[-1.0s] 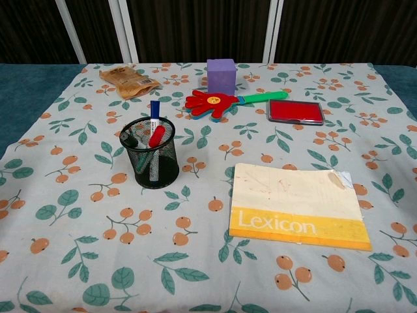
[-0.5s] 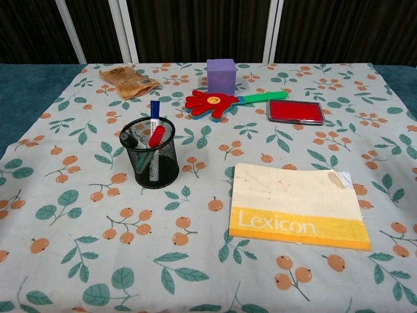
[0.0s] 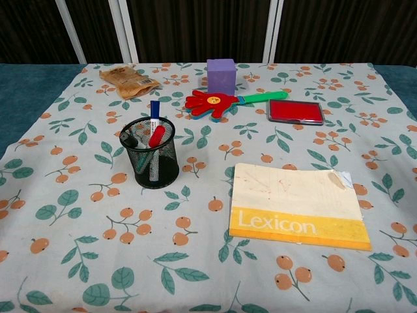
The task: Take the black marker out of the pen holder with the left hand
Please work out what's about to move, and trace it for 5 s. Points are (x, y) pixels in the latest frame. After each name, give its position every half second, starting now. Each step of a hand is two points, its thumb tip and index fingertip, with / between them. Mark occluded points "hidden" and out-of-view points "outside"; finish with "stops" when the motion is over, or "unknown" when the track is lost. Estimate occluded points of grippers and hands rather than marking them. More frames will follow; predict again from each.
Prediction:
black-capped white marker: (145, 153) (145, 153) (145, 153) (145, 153) (145, 153) (145, 153) (145, 153) (145, 153) (144, 152) (144, 144) (113, 104)
left robot hand: outside outside outside (66, 136)/(94, 93) (85, 142)/(110, 103) (106, 145)/(123, 118) (119, 144)/(131, 125) (128, 145)/(137, 130) (127, 146)/(131, 134) (126, 136)/(131, 125) (89, 93)/(93, 82)

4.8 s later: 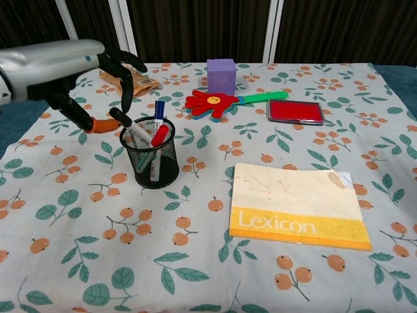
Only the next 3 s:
black-capped white marker: (139, 131) (76, 79) (22, 94) (67, 88) (94, 134) (90, 186) (90, 186)
left robot hand: (121, 123)/(124, 112) (57, 63)/(61, 52) outside (46, 80)/(48, 69) (79, 122)/(99, 92) (14, 116)/(42, 66) outside

